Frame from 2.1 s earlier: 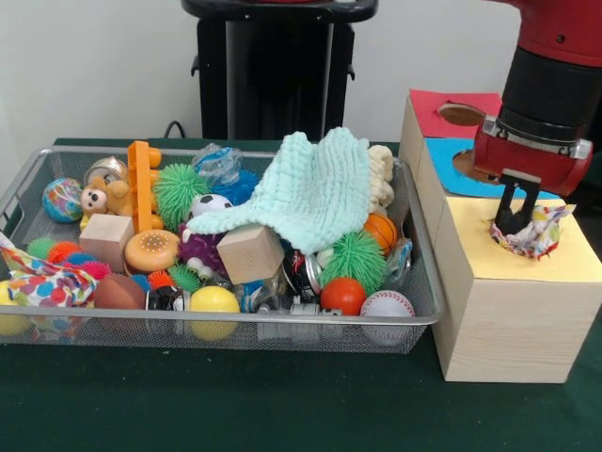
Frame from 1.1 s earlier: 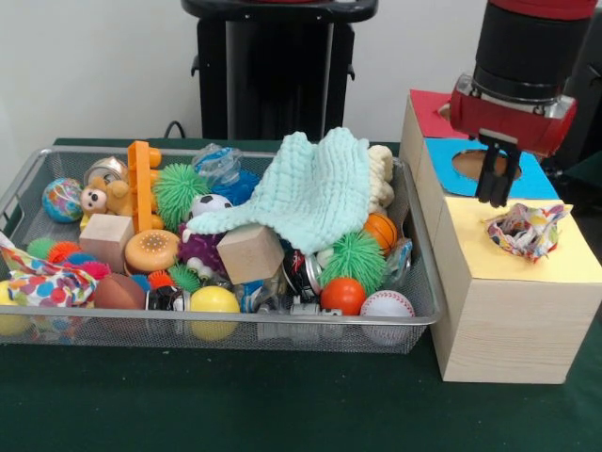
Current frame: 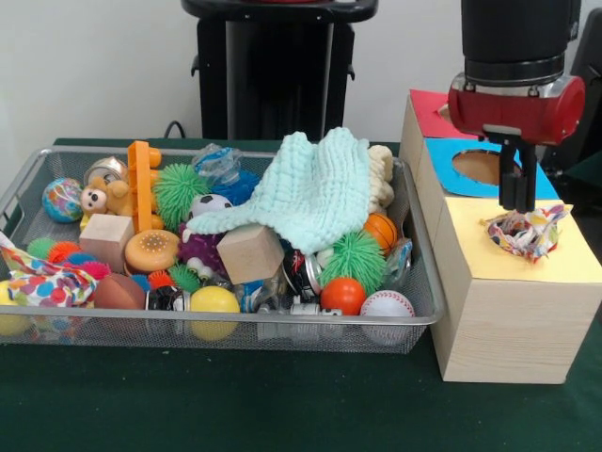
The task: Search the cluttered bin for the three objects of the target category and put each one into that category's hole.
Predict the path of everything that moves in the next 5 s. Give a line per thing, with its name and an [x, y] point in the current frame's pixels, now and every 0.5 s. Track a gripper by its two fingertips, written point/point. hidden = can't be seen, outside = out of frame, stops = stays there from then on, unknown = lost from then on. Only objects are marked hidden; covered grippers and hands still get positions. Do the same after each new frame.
crumpled polka-dot paper: [526, 232] [526, 233] [525, 234] [525, 237] [525, 244] [524, 248] [523, 246] stops
gripper: [508, 208]/[508, 208] [524, 222]/[524, 222] [529, 215]/[529, 215] [521, 225]/[521, 225] [520, 255]/[520, 255] [506, 266]/[506, 266] [506, 248]/[506, 248] [495, 242]/[495, 242] [492, 214]/[492, 214] [473, 155]/[473, 155] [370, 150]/[370, 150]

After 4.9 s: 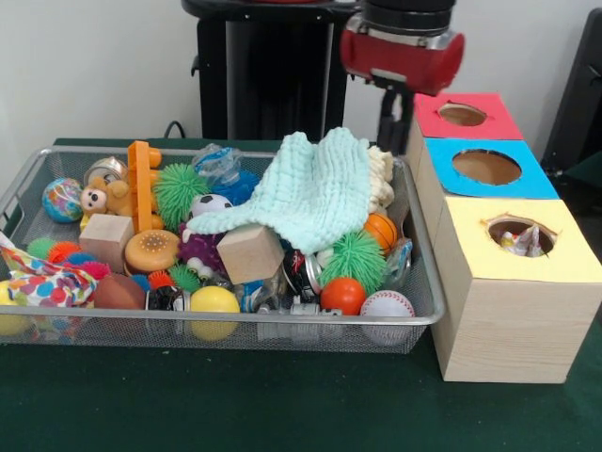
gripper: [399, 150]/[399, 150] [264, 151]/[264, 151] [124, 158]/[99, 141] [57, 202]/[35, 187] [114, 265]/[91, 254] [155, 274]/[128, 265] [150, 265]/[116, 256] [129, 267]/[94, 257] [119, 285]/[88, 275] [102, 302]/[71, 290] [80, 281]/[49, 267]

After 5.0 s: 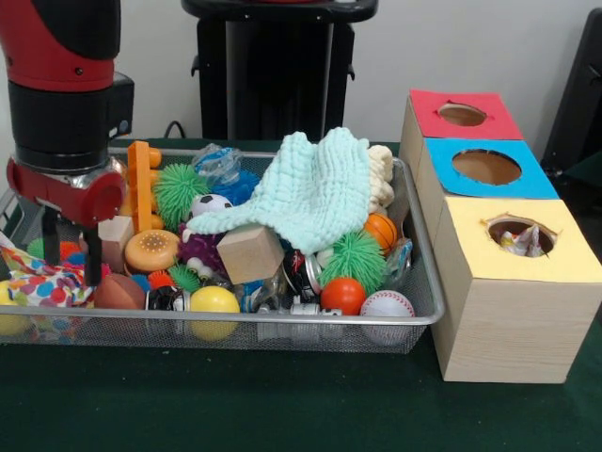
crumpled polka-dot paper: [45, 286] [45, 286] [45, 286] [45, 286] [43, 288] [37, 285] [41, 266] [54, 230] [85, 216] [159, 202] [287, 174]
gripper: [80, 281]/[49, 267] [73, 240]/[44, 223] [72, 275]/[44, 259] [76, 299]/[48, 284] [57, 302]/[30, 286] [34, 292]/[34, 292] [35, 269]/[35, 269] [50, 212]/[50, 212] [82, 203]/[82, 203] [165, 185]/[165, 185] [313, 152]/[313, 152]

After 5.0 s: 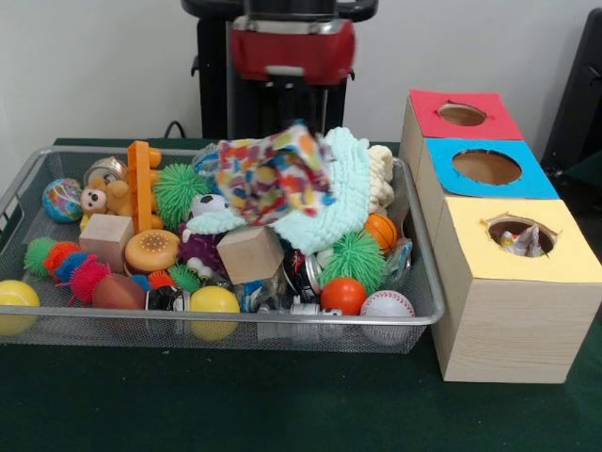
crumpled polka-dot paper: [276, 175] [385, 161] [415, 167] [436, 161] [469, 121] [469, 129] [473, 155] [482, 178] [487, 196] [487, 204] [505, 205]
gripper: [283, 158]/[283, 158] [403, 141]/[403, 141] [431, 151]/[431, 151] [455, 144]/[455, 144] [493, 111]/[493, 111] [497, 112]/[497, 112] [496, 141]/[496, 141] [511, 164]/[511, 164] [514, 180]/[514, 180] [513, 196]/[513, 196] [530, 208]/[530, 208]

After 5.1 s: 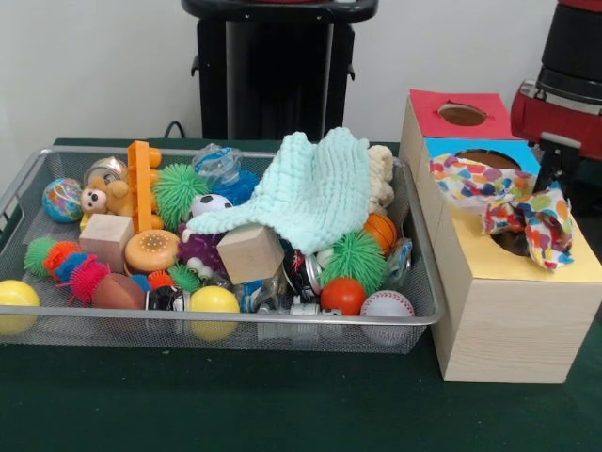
gripper: [533, 209]/[533, 209] [565, 220]/[524, 208] [565, 220]/[524, 207] [576, 210]/[533, 198] [594, 162]/[548, 150] [570, 143]/[558, 140] [556, 148]/[556, 148] [555, 148]/[555, 148] [547, 152]/[547, 152] [547, 172]/[547, 172] [543, 191]/[543, 191]

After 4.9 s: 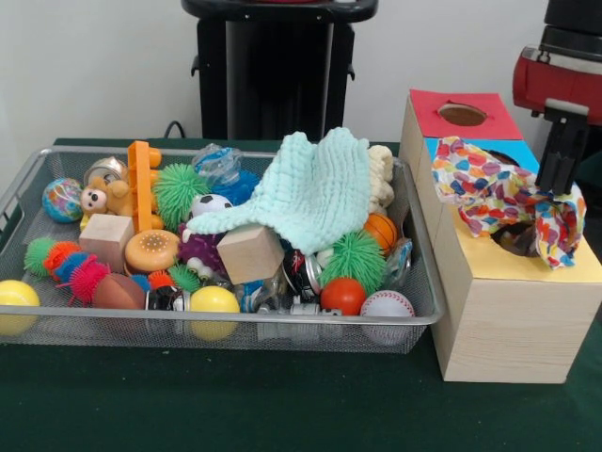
crumpled polka-dot paper: [508, 198] [506, 201] [503, 205] [501, 208] [502, 204] stops
gripper: [544, 188]/[544, 188] [540, 196]/[540, 196] [528, 206]/[528, 206] [510, 225]/[510, 225] [514, 232]/[514, 232] [515, 235]/[515, 235] [521, 230]/[521, 230] [533, 218]/[533, 218] [545, 204]/[545, 204] [544, 185]/[544, 185] [513, 179]/[513, 179]

